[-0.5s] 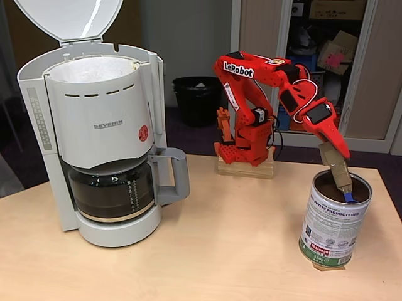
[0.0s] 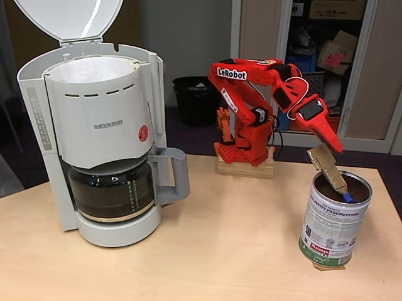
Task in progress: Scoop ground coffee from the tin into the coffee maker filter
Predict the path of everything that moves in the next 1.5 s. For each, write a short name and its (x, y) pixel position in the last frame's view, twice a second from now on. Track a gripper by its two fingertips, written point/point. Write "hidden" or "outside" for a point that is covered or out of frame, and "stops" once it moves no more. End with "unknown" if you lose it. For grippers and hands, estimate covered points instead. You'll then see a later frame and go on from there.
gripper: (341, 155)/(343, 154) (343, 125)/(346, 120) (268, 137)/(268, 137) (246, 174)/(246, 174)

